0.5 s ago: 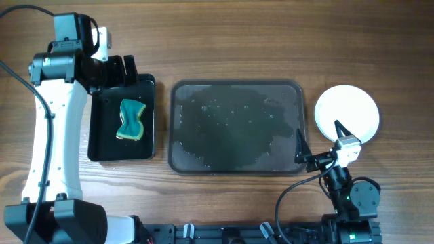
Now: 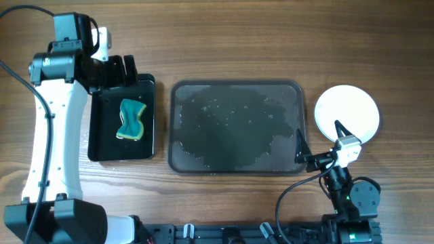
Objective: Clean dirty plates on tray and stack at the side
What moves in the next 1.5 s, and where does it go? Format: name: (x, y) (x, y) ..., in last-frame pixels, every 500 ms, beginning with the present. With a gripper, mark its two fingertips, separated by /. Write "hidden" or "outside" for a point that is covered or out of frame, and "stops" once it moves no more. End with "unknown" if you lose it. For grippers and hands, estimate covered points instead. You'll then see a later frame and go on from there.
robot's left gripper: (98, 80)/(135, 74) (106, 99)/(145, 101) (116, 121)/(155, 127) (122, 128)/(158, 132)

